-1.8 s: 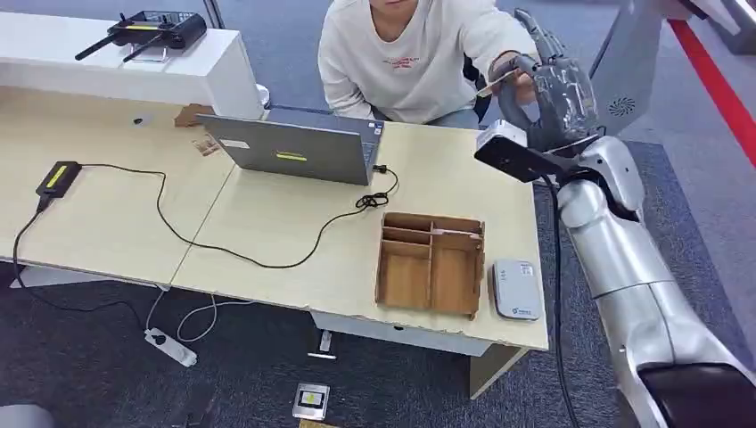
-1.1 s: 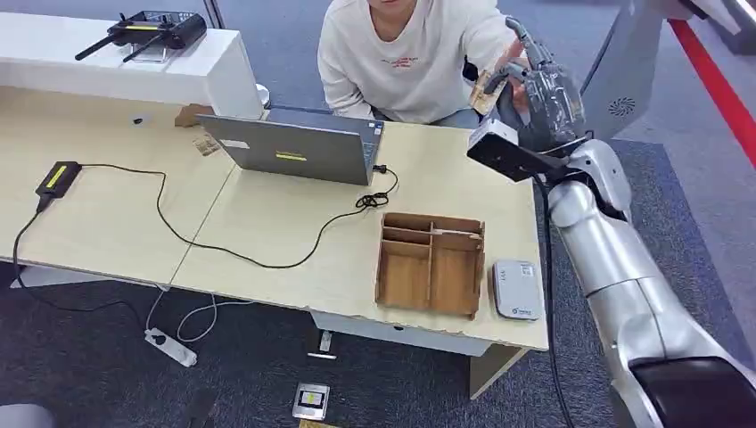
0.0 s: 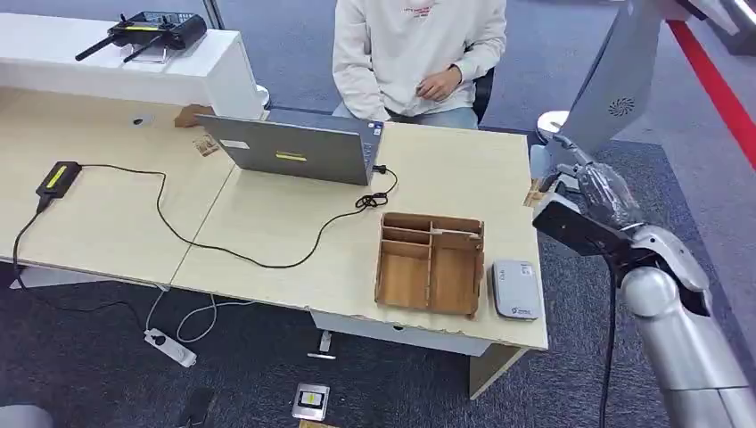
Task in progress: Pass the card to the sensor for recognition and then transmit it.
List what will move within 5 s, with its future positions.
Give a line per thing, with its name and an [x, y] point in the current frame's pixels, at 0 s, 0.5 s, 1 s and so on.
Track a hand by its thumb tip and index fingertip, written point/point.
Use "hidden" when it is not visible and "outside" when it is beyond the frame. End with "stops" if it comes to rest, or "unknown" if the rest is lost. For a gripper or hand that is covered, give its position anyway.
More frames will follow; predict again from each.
tan printed card: [537, 193] [536, 211] [542, 237] [556, 264] [568, 277] [572, 266] [553, 254] [550, 258] [547, 261] [524, 268] [515, 272]
five-fingered robot hand: [550, 194]/[541, 189] [546, 212]/[538, 208] [549, 238]/[540, 234] [562, 264]/[552, 261] [574, 278]/[565, 277] [576, 267]/[566, 262] [562, 254]/[550, 251] [558, 257]/[547, 253] [554, 259]/[544, 255] [533, 264]/[523, 259] [524, 269]/[513, 267]

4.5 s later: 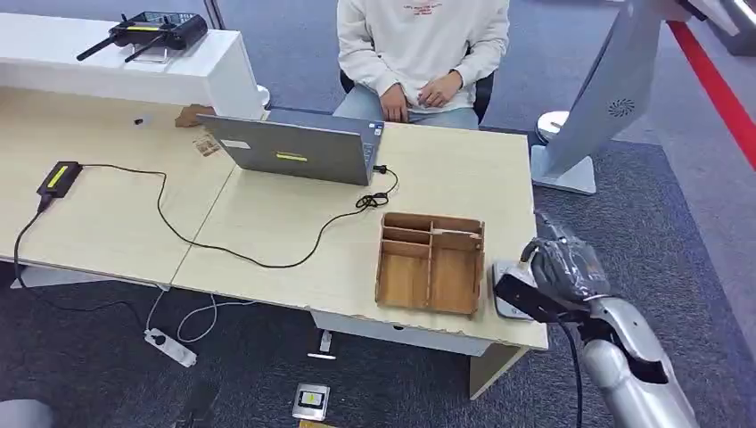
tan printed card: [524, 268] [515, 272] [515, 282] [519, 292] [520, 294] [520, 294] [520, 295] [520, 297] [521, 298] [525, 296] [529, 293]
five-fingered robot hand: [533, 264]/[523, 259] [524, 269]/[513, 267] [525, 280]/[513, 279] [529, 288]/[518, 287] [530, 290]/[519, 288] [530, 290]/[518, 289] [530, 290]/[518, 290] [530, 292]/[519, 292] [531, 293]/[520, 293] [534, 292]/[522, 291] [537, 291]/[525, 289]
human hand on the right: [421, 91]/[418, 100] [421, 91]/[418, 100] [421, 91]/[418, 100] [421, 91]/[418, 100] [421, 91]/[418, 100] [421, 91]/[418, 100] [421, 91]/[418, 100] [421, 91]/[418, 100] [439, 87]/[437, 98] outside outside

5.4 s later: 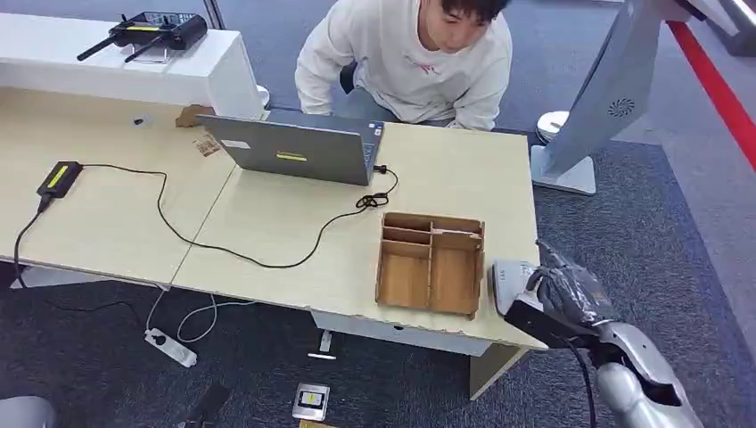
tan printed card: [533, 291] [536, 300] [541, 297] [553, 255] [550, 176] [536, 85] [494, 73] [471, 115] [472, 144] stops
five-fingered robot hand: [540, 290]/[528, 287] [543, 299]/[532, 297] [547, 298]/[536, 296] [565, 255]/[557, 249] [569, 177]/[559, 170] [555, 85]/[547, 74] [537, 67]/[536, 33] [520, 88]/[543, 23] [512, 130]/[551, 49] [513, 185]/[539, 108] [501, 202]/[515, 128]
human hand on the right: outside outside outside [400, 111]/[386, 118] [451, 118]/[468, 133] [512, 72]/[533, 91] [491, 65]/[493, 80] [468, 108]/[472, 117] [473, 127]/[482, 134] [472, 118]/[480, 127] [467, 121]/[474, 129]

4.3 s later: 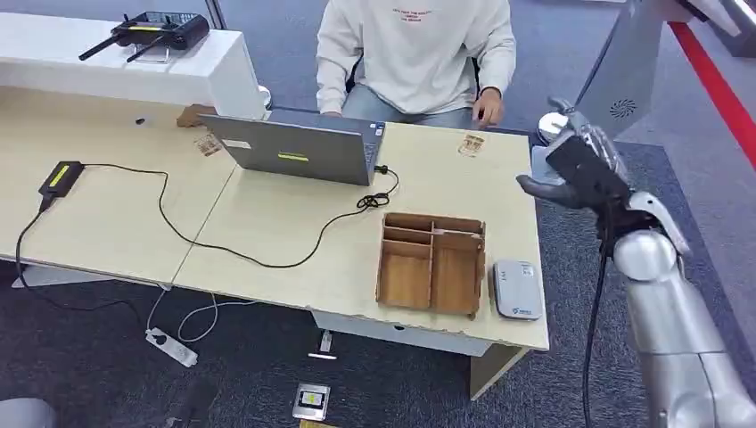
five-fingered robot hand: [517, 179]/[549, 100] [506, 195]/[524, 120] [494, 212]/[500, 140] [482, 228]/[475, 160] [468, 225]/[459, 162] [460, 228]/[449, 170] [450, 232]/[437, 178] [447, 232]/[434, 179] [455, 242]/[448, 190] [468, 248]/[465, 197] [465, 245]/[459, 192]
human hand on the left: [343, 122]/[333, 130] [334, 122]/[320, 128] [326, 123]/[308, 125] [318, 123]/[295, 123] [369, 116]/[353, 125] [430, 119]/[426, 128] outside outside outside outside outside
human hand on the right: [475, 117]/[482, 127] [469, 120]/[476, 128] [463, 123]/[470, 130] [457, 125]/[464, 132] [457, 125]/[464, 132] outside outside outside outside outside outside

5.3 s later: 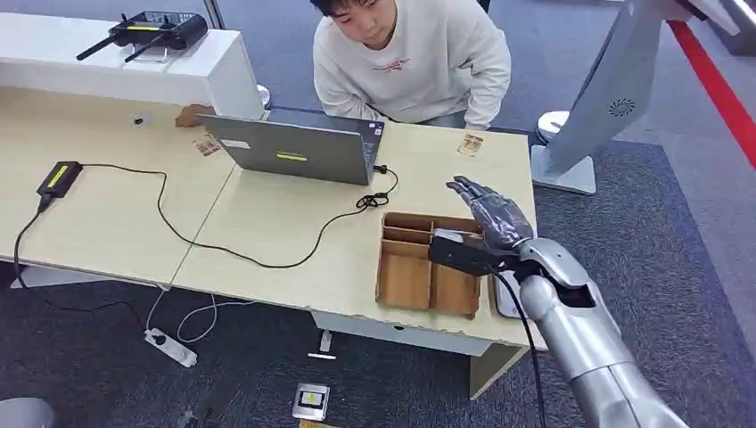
pale pink card: [455, 233] [455, 233] [455, 233] [455, 233] [455, 233] [455, 233] [456, 231] [458, 206] [468, 155] [462, 121] [460, 86]
five-fingered robot hand: [456, 240]/[446, 184] [448, 239]/[436, 185] [439, 238]/[426, 185] [440, 238]/[429, 195] [447, 238]/[440, 210] [454, 239]/[451, 225] [458, 233]/[451, 225] [464, 203]/[451, 200] [482, 152]/[468, 149] [483, 105]/[468, 100] [476, 79]/[461, 73]
human hand on the right: outside outside outside outside outside outside outside outside [444, 91]/[452, 108] [447, 95]/[461, 106] [450, 77]/[464, 83]

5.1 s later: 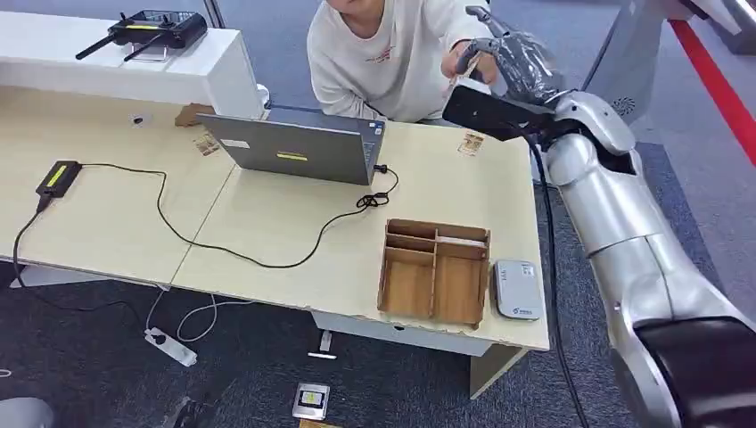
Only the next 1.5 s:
pale pink card: [461, 79] [448, 95] [436, 111] [423, 127]
five-fingered robot hand: [475, 74]/[459, 69] [516, 103]/[504, 80] [558, 131]/[549, 92] [599, 160]/[594, 104]
human hand on the right: [450, 72]/[464, 78] [441, 89]/[452, 97] [433, 107]/[441, 116] [424, 124]/[429, 135]

